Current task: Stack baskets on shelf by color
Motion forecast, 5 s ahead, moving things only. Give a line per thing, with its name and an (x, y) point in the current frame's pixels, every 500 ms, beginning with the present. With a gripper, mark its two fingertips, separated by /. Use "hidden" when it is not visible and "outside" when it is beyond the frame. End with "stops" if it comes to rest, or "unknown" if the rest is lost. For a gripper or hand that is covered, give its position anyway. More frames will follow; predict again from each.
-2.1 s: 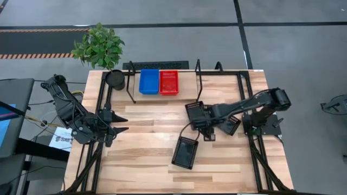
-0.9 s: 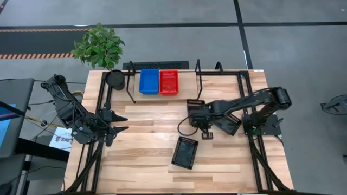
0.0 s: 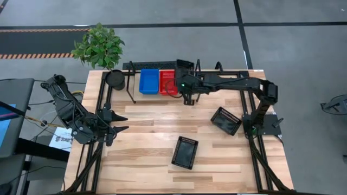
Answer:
black plastic basket: (184, 74) (188, 75) (189, 76) (189, 79) (187, 82) stops
robot's right gripper: (183, 89)/(183, 89) (188, 89)/(188, 89) (191, 91)/(191, 91) (190, 93)/(190, 93) (190, 95)/(190, 95) (186, 94)/(186, 94) (186, 95)/(186, 94) (188, 92)/(188, 91) (187, 95)/(187, 92) (184, 92)/(184, 85) (197, 100)/(199, 93)

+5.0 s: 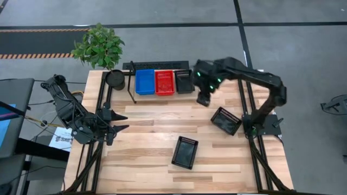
black plastic basket: (226, 121) (226, 121) (226, 121) (215, 127) (209, 128) (211, 128) (212, 124) (204, 109) (186, 88) (185, 84) (185, 79)
robot's right gripper: (197, 100)/(199, 93) (219, 132)/(223, 126) (227, 135)/(231, 129) (198, 130)/(201, 125) (208, 140)/(211, 134) (209, 145)/(211, 139) (210, 139)/(211, 139) (202, 130)/(202, 130) (186, 98)/(186, 98) (182, 84)/(182, 84) (186, 87)/(186, 86)

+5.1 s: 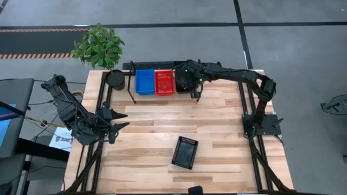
robot's right gripper: (187, 86)/(187, 86) (189, 89)/(189, 88) (189, 90)/(189, 87) (188, 90)/(188, 83) (180, 97)/(182, 89) (187, 149)/(188, 139) (182, 159)/(182, 149) (180, 168)/(181, 159) (182, 170)/(183, 161) (183, 169)/(184, 161) (185, 165)/(186, 158)

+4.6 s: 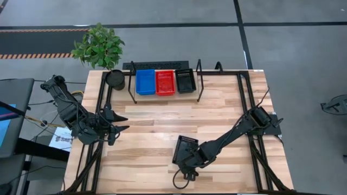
black plastic basket: (185, 152) (187, 146) (185, 112) (183, 79) (184, 76) (184, 75) (185, 79) stops
robot's right gripper: (184, 168)/(185, 160) (184, 163)/(185, 157) (183, 152)/(183, 152) (183, 96)/(183, 95) (184, 81)/(184, 81) (184, 83)/(184, 83) (186, 86)/(186, 85) (187, 87)/(186, 83) (186, 86)/(186, 80) (185, 86)/(185, 82) (187, 88)/(187, 84)

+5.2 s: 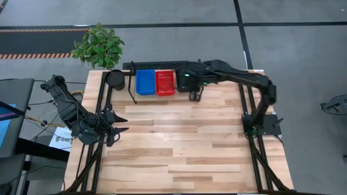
robot's left gripper: (128, 121)/(128, 128) (122, 106)/(123, 112) (119, 112)/(117, 117) (117, 129)/(112, 135) (123, 140)/(118, 146) (125, 139)/(121, 145) stops
robot's right gripper: (188, 87)/(189, 83) (210, 84)/(211, 79) (212, 102)/(212, 97) (219, 122)/(217, 118) (217, 121)/(216, 116) (215, 122)/(214, 118) (214, 126)/(213, 122) stops

